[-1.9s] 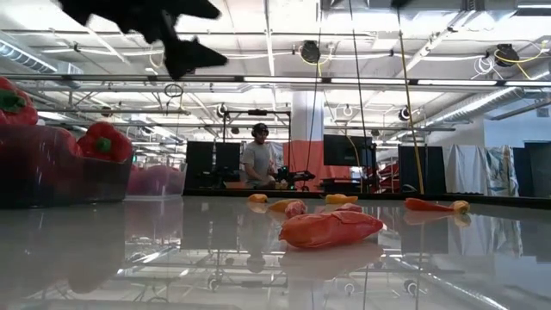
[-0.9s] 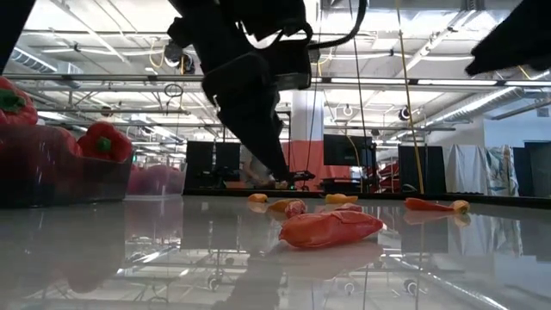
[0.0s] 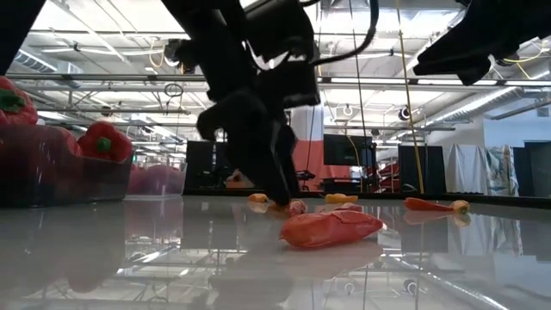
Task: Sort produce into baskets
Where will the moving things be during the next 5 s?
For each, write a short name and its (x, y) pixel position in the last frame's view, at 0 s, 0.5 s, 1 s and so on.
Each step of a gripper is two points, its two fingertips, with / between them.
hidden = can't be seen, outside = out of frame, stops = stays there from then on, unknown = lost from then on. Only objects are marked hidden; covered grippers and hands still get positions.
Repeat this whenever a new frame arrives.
yellow chili pepper: (284, 206) (285, 206) (230, 110) hidden hidden hidden hidden hidden hidden hidden hidden
wrinkled red-orange pepper: (330, 229) (330, 229) (330, 229) (330, 229) (330, 229) (330, 229) (330, 229) (330, 229) (330, 229) (337, 229) (347, 230)
robot's left gripper: (299, 198)/(286, 203) (288, 212)/(281, 215) (266, 161)/(265, 160) outside outside outside outside outside (318, 111)/(323, 84) (322, 212)/(330, 199) (320, 153)/(330, 145)
robot's right gripper: (418, 62)/(414, 72) (415, 60)/(411, 70) (407, 59)/(404, 67) (398, 65)/(397, 72) (390, 66)/(391, 74) (386, 66)/(388, 74) (384, 67)/(388, 77) (384, 96)/(389, 107) (388, 101)/(392, 113) (386, 100)/(389, 112) (372, 96)/(376, 107)

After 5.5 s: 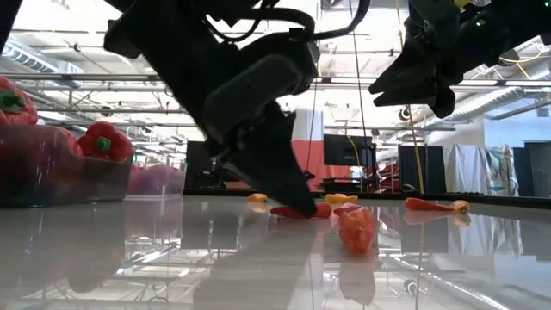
robot's left gripper: (306, 208)/(315, 210) (305, 225)/(309, 227) (258, 119)/(258, 117) outside outside outside (137, 21)/(122, 8) (285, 137)/(287, 136) (324, 168)/(327, 169) (344, 187)/(347, 188) (333, 205)/(337, 206)
robot's right gripper: (369, 93)/(373, 104) (371, 92)/(374, 104) (371, 92)/(374, 104) (368, 88)/(372, 100) (363, 80)/(366, 92) (361, 80)/(364, 93) (360, 75)/(363, 88) (372, 77)/(374, 92) (379, 88)/(380, 103) (389, 112)/(390, 122) (388, 111)/(389, 120)

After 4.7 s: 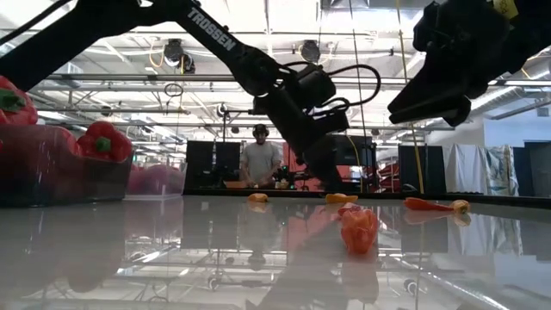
robot's left gripper: (342, 190)/(345, 191) (334, 209)/(338, 211) (341, 206)/(341, 206) (273, 138)/(273, 137) outside outside outside outside (274, 55)/(265, 49) (391, 153)/(397, 153) (419, 190)/(426, 195)
robot's right gripper: (389, 113)/(390, 122) (386, 109)/(387, 119) (382, 100)/(384, 112) (391, 80)/(390, 97) (399, 67)/(398, 86) (393, 64)/(393, 83) (394, 64)/(393, 84) (401, 59)/(399, 80) (423, 36)/(419, 56) (434, 56)/(430, 74) (448, 82)/(446, 96)

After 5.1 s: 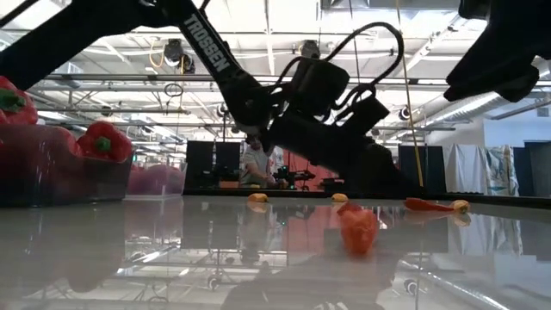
robot's left gripper: (422, 188)/(430, 193) (407, 204)/(416, 207) (416, 204)/(425, 206) (416, 208)/(419, 209) (408, 198)/(408, 198) (257, 105)/(257, 105) outside outside outside outside outside
robot's right gripper: (449, 85)/(447, 99) (451, 97)/(451, 111) (444, 96)/(444, 109) (426, 103)/(428, 113) (432, 104)/(433, 116) (432, 103)/(432, 115) (431, 103)/(432, 115) (428, 105)/(429, 116) stops

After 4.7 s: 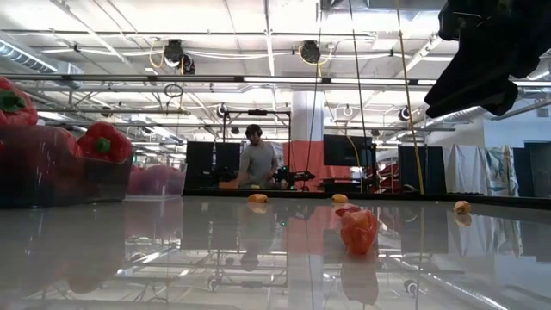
small yellow-orange pepper: (257, 198) (257, 198) (257, 198) (256, 198) (253, 198) (253, 198) (254, 199) (255, 199) (256, 200) (243, 175) (144, 95)
robot's left gripper: outside (249, 68)/(243, 72) (267, 137)/(267, 141) (271, 185)/(269, 190) (271, 185)/(269, 190) (260, 185)/(256, 190) (259, 186)/(254, 191) (258, 201)/(253, 207) (253, 206)/(253, 206) (256, 185)/(256, 185) (155, 100)/(155, 100)
robot's right gripper: (427, 105)/(428, 116) (426, 105)/(428, 116) (420, 108)/(421, 117) (419, 112)/(420, 120) stops

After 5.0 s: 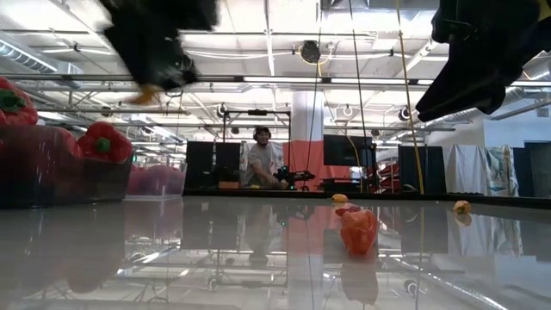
small yellow pepper: (339, 198) (339, 198) (339, 198) (339, 198) (339, 198) (339, 198) (340, 198) hidden hidden hidden (93, 87)
robot's left gripper: (155, 100)/(155, 100) outside outside (129, 26)/(110, 14) (276, 76)/(279, 71) (332, 162)/(344, 163) (341, 195)/(362, 200) (352, 206)/(362, 207) (355, 191)/(356, 191) (312, 149)/(312, 149) (141, 112)/(139, 111)
robot's right gripper: (418, 112)/(420, 120) (414, 115)/(417, 123) (408, 143)/(412, 149) (403, 146)/(407, 151) (394, 149)/(400, 153) (397, 152)/(402, 155) (399, 160)/(404, 161) (400, 181)/(405, 180) (399, 156)/(403, 159) (402, 151)/(407, 155) (398, 131)/(402, 141)

